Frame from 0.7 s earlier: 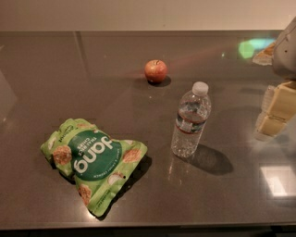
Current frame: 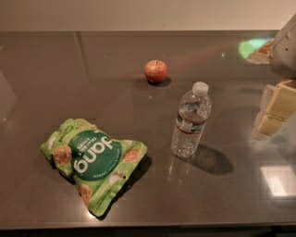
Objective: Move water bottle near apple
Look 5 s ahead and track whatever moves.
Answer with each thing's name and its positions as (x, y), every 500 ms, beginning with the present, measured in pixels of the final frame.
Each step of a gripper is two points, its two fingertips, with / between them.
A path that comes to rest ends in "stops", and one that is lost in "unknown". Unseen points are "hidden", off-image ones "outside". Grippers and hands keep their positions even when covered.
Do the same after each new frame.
clear plastic water bottle: (191, 121) (191, 121) (191, 121) (190, 123) (188, 118) (185, 102) (180, 77) (175, 64) (173, 59) (176, 62) (178, 62)
robot gripper with yellow fingers: (247, 60)/(257, 138) (215, 66)/(229, 145) (191, 78)/(207, 149) (177, 95)/(190, 144) (174, 97)/(182, 129) (172, 85)/(178, 110) (167, 61)/(173, 82) (164, 49)/(166, 67) (162, 47)/(163, 62) (165, 48)/(166, 63) (168, 49)/(168, 63)

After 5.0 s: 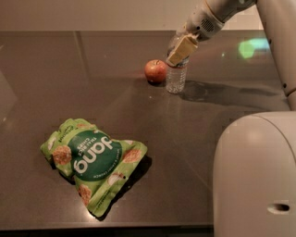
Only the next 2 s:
robot gripper with yellow fingers: (168, 49)/(168, 63) (169, 48)/(170, 62) (174, 42)/(173, 63) (180, 34)/(177, 64) (184, 31)/(184, 62)

